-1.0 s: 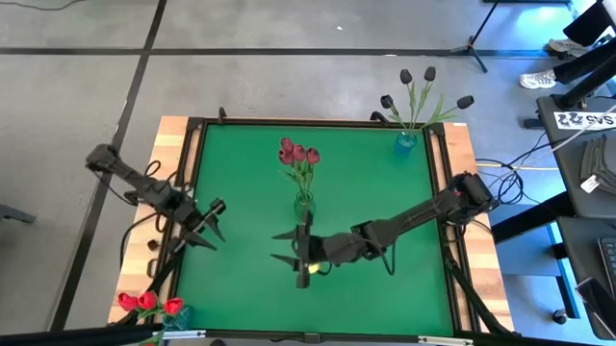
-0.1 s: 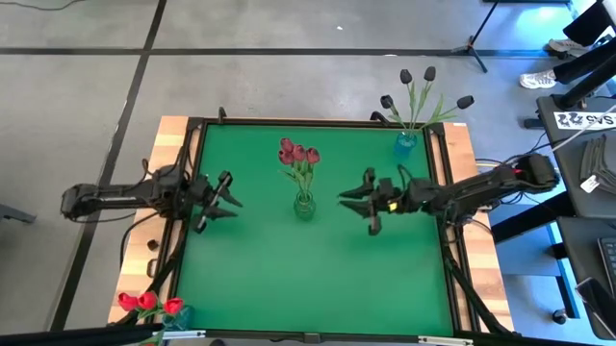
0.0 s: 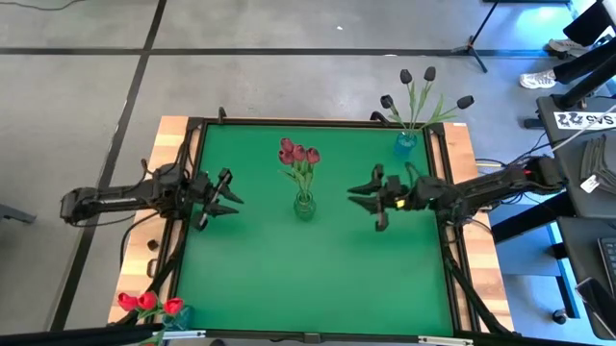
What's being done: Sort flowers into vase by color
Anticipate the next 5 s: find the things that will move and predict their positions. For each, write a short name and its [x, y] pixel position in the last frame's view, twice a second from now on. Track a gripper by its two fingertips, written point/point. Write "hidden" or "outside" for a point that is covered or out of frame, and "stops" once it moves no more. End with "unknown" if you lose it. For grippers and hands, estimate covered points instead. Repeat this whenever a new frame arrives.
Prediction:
robot's left gripper: [242, 204]/[238, 212] [239, 189]/[236, 197] [237, 183]/[234, 190] [235, 190]/[232, 198] [238, 185]/[236, 193] stops
robot's right gripper: [345, 199]/[344, 193] [373, 188]/[373, 185] [376, 193]/[376, 192] [381, 191]/[381, 191] [385, 201]/[385, 201] [385, 195]/[385, 195] stops

